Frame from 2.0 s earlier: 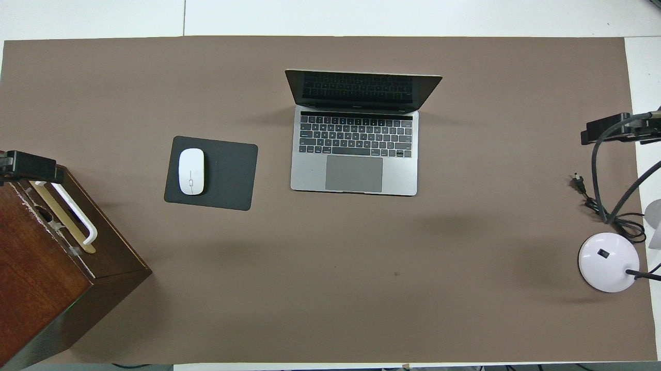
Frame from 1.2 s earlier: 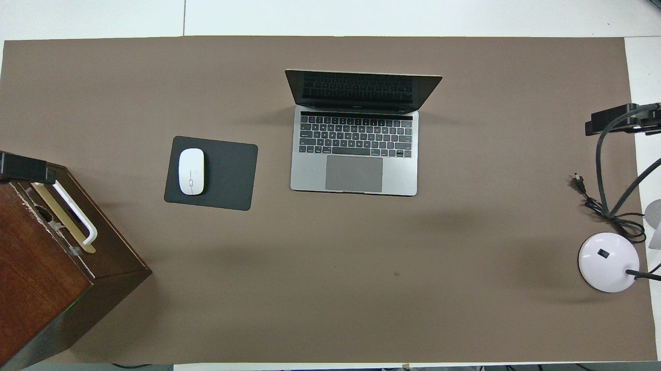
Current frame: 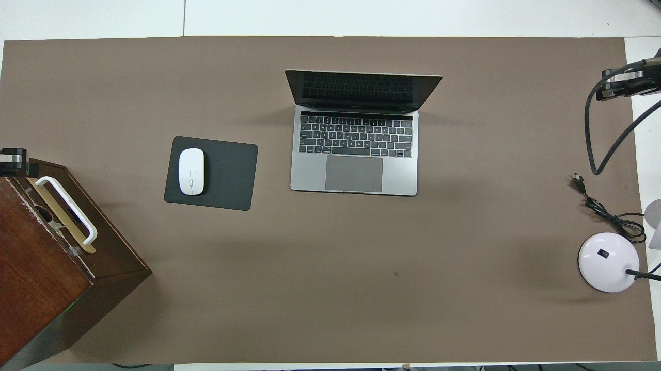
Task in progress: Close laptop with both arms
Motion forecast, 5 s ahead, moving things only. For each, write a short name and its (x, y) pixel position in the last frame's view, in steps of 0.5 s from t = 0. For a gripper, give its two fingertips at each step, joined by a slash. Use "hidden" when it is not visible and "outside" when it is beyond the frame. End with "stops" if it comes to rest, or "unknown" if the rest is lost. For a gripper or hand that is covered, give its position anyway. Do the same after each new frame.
robot's left gripper: (30, 169)/(29, 169) (48, 139)/(47, 139) (110, 147)/(109, 147) (181, 181)/(180, 181) (233, 196)/(232, 196) (275, 193)/(275, 193) (287, 189)/(287, 189) (298, 187)/(297, 187) (303, 183)/(302, 183) stops
robot's right gripper: (602, 93)/(602, 93) (570, 63)/(569, 63) (526, 30)/(525, 30) (492, 21)/(491, 21) (455, 27)/(455, 27) (434, 30)/(433, 29) (428, 28)/(428, 28) (417, 32)/(416, 32) (406, 37)/(406, 37) (400, 41)/(399, 41) (394, 44)/(394, 44)

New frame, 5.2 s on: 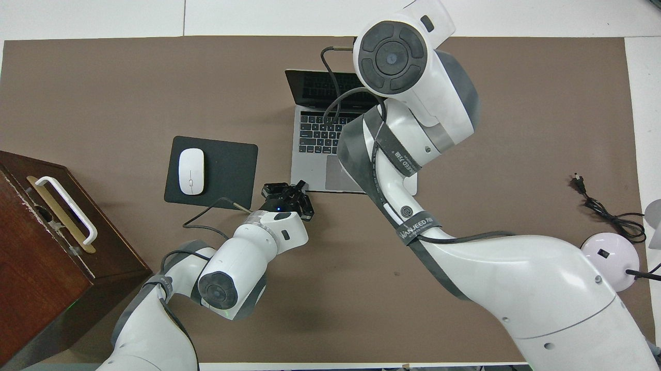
silver laptop: (358, 132) (358, 132) (358, 132) (358, 132) (358, 133) (357, 138) (357, 145) stops
robot's right gripper: (389, 47)/(389, 47) (379, 55)/(378, 55) (372, 60)/(372, 60) (370, 63)/(370, 62) (367, 66)/(366, 66) (358, 80)/(358, 79) (352, 105)/(351, 105) (364, 127)/(364, 127) (367, 135)/(367, 134) (362, 140)/(362, 140) (356, 139)/(356, 139)

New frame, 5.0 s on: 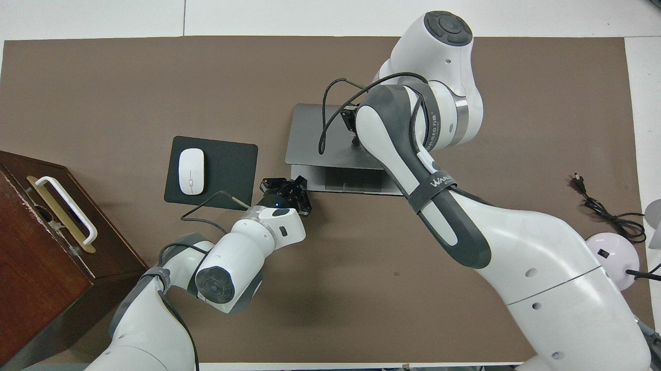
robot's left gripper: (300, 177)/(300, 177) (300, 177)/(300, 177) (300, 177)/(300, 177) (300, 177)/(300, 177) (300, 177)/(300, 177) (300, 177)/(300, 177) (300, 177)/(300, 177) (299, 176)/(299, 176) (293, 173)/(293, 173) (282, 178)/(281, 178) (257, 184)/(257, 184)
robot's right gripper: (356, 139)/(356, 139) (352, 141)/(352, 141) (348, 140)/(348, 140) (347, 139)/(347, 139) (345, 138)/(344, 138) (344, 138)/(344, 138) (352, 141)/(351, 141) (402, 122)/(402, 122) (470, 103)/(446, 100) (583, 65)/(528, 74) (637, 73)/(579, 84)

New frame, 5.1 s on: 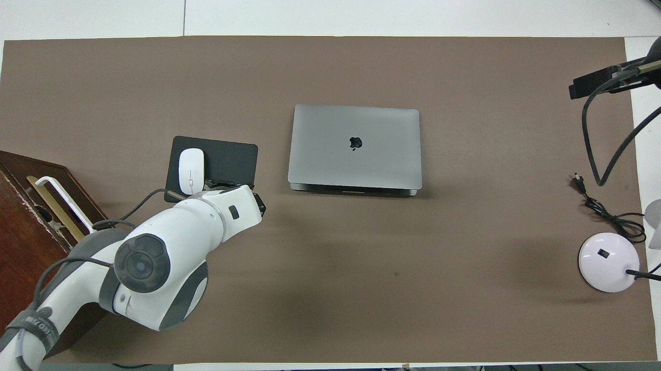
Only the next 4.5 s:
robot's left gripper: (249, 185)/(249, 185) (181, 177)/(180, 177) (121, 172)/(108, 169) (78, 176)/(23, 173) (43, 189)/outside (32, 183)/outside (46, 181)/outside stops
robot's right gripper: (632, 79)/(575, 91) (611, 117)/(556, 123) (623, 130)/(567, 135) (625, 133)/(569, 138) stops

